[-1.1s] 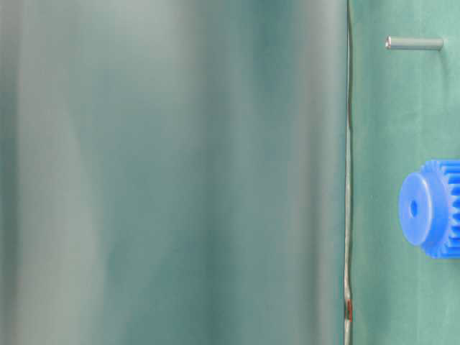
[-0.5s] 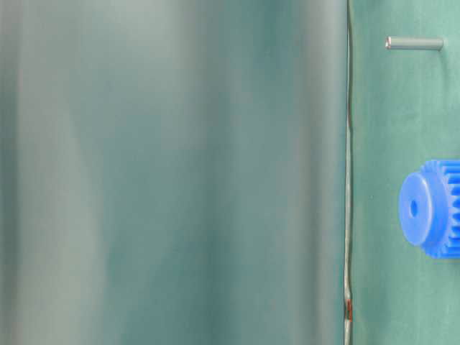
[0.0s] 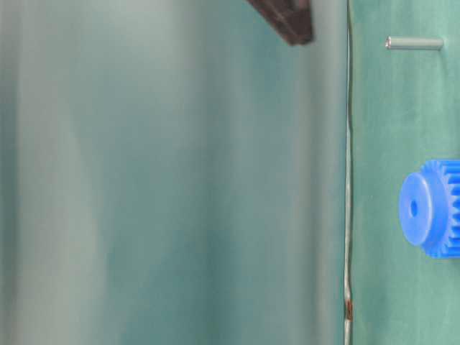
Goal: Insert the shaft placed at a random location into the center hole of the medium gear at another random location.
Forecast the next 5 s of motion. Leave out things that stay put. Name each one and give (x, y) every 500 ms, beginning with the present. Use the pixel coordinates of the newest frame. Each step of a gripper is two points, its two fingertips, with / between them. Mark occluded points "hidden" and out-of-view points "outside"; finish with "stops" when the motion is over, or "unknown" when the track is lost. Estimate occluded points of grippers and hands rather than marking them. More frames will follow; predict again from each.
silver metal shaft: (415, 43) (415, 43) (415, 43) (415, 43) (384, 52) (325, 58) (330, 78) (339, 156) (349, 197) (360, 215) (402, 210)
black robot gripper: (306, 42)/(293, 43) (380, 59)/(361, 55) (398, 63)/(381, 58) (396, 62)/(390, 60) (363, 71)/(360, 69) (305, 78)/(303, 76) (309, 98)/(307, 96) (315, 177)/(313, 175) (323, 219)/(321, 216) (335, 238)/(332, 234) (378, 233)/(374, 230)

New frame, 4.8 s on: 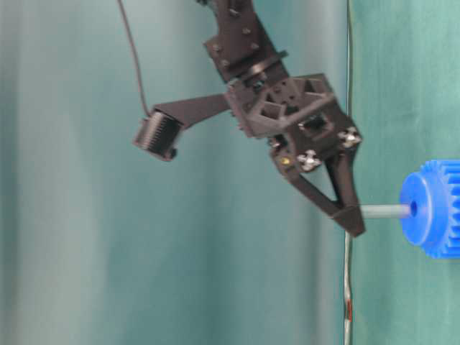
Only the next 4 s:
silver metal shaft: (383, 211) (423, 209) (431, 209) stops
black robot gripper: (358, 234)/(354, 231) (400, 232)/(396, 229) (408, 234)/(404, 230) (409, 234)/(405, 231) (425, 239)/(399, 225) (394, 233)/(371, 218) (298, 222)/(291, 216) (253, 217)/(251, 214) (252, 178)/(250, 175)

